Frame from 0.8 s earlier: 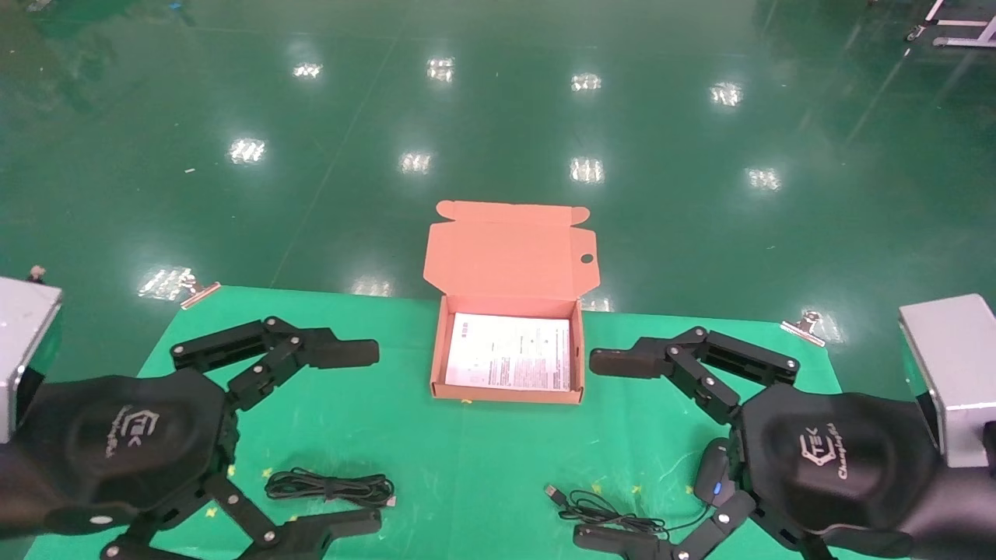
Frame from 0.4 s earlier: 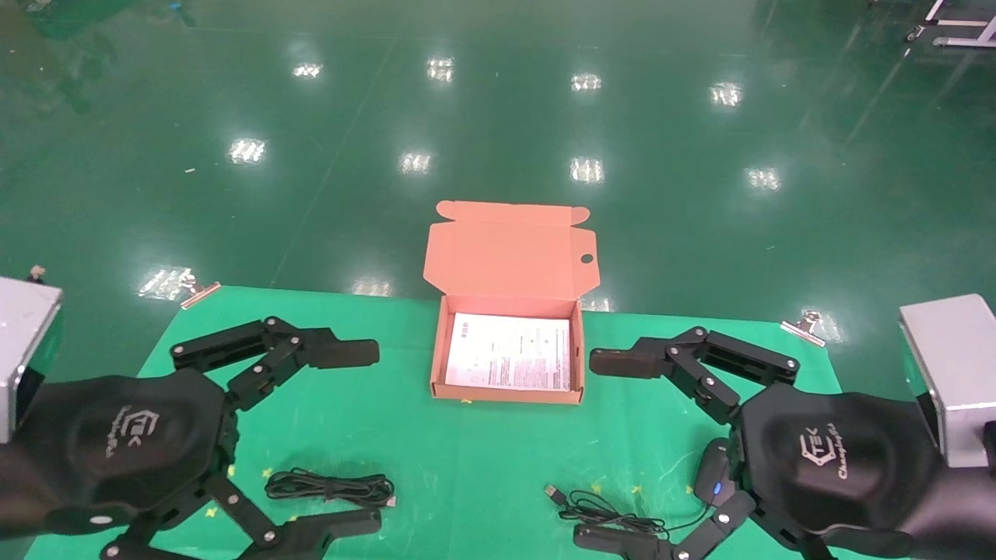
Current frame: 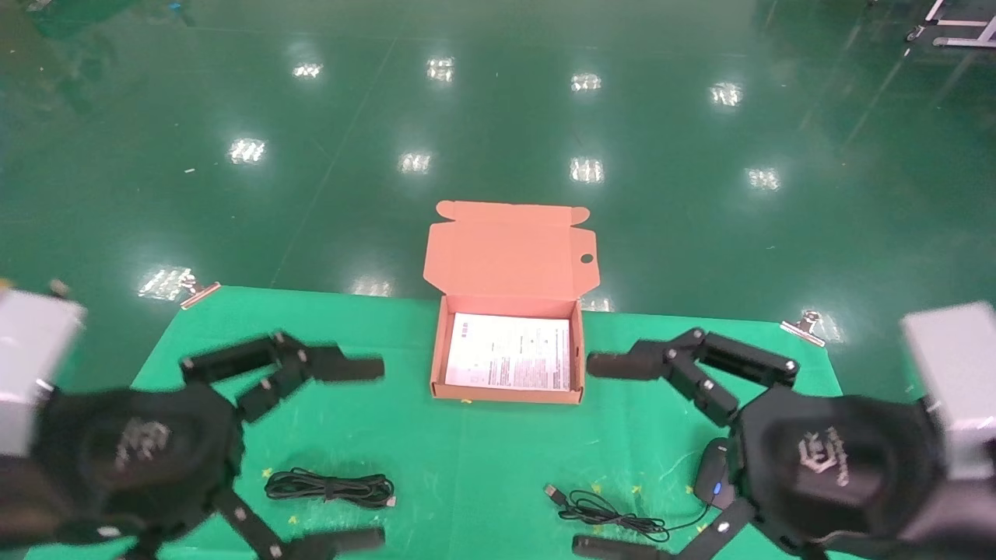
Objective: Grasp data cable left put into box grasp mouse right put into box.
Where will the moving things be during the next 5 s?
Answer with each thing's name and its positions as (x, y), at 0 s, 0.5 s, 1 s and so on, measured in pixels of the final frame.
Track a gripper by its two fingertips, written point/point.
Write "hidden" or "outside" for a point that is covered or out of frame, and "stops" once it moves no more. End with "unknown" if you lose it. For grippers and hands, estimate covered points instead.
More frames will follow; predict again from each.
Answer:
black coiled data cable: (330, 488) (330, 488) (330, 488) (330, 488) (330, 488) (330, 488) (330, 488) (330, 488) (334, 492) (325, 443) (334, 311)
black wired mouse: (717, 471) (717, 471) (717, 471) (717, 471) (717, 471) (717, 471) (717, 471) (717, 471) (717, 471) (729, 447) (661, 328)
robot's left gripper: (373, 534)/(377, 400) outside/(390, 489) outside/(346, 490) (317, 548)/(334, 477) (326, 533)/(330, 471) (321, 532)/(322, 472) (320, 531)/(321, 475) (324, 523)/(324, 484) (326, 511)/(327, 497) (316, 471)/(317, 465) (318, 326)/(318, 320)
robot's right gripper: (598, 535)/(600, 402) outside/(600, 478) outside/(642, 497) outside/(639, 493) outside/(618, 498) (636, 558)/(616, 493) (636, 554)/(617, 493) (631, 546)/(618, 504) (625, 533)/(620, 516) (649, 466)/(647, 460) (666, 278)/(666, 272)

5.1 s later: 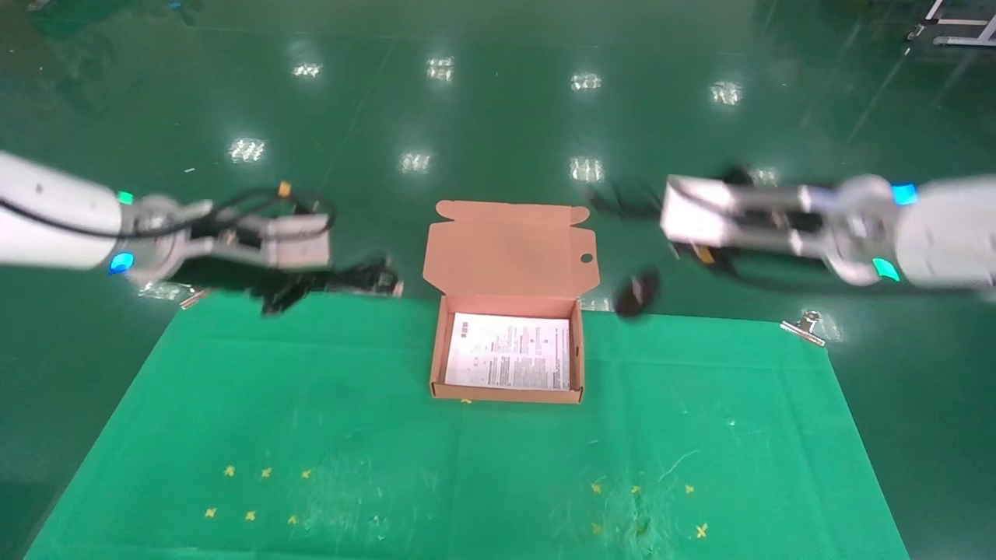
black coiled data cable: (339, 278) (373, 149) (346, 160) (265, 196) (265, 198) (266, 198) (301, 220) (418, 260) (485, 297) (505, 317) (502, 348)
black wired mouse: (637, 294) (551, 190) (559, 226) (506, 288) (478, 331) (492, 358) (496, 366) stops
robot's left gripper: (326, 295)/(326, 289) (351, 175)/(351, 169) (319, 170)/(318, 165) (249, 202)/(248, 196) (236, 207)/(235, 202) (235, 208)/(234, 203) (272, 224)/(272, 219) (402, 266)/(402, 262) (473, 304)/(473, 300) (496, 325)/(496, 320) (492, 276)/(491, 261)
robot's right gripper: (650, 236)/(650, 230) (548, 96)/(550, 88) (520, 132)/(521, 125) (487, 207)/(487, 201) (471, 267)/(473, 262) (496, 314)/(497, 309) (513, 300)/(517, 287) (607, 256)/(621, 221) (646, 257)/(669, 202) (648, 260)/(673, 200) (650, 237)/(676, 175)

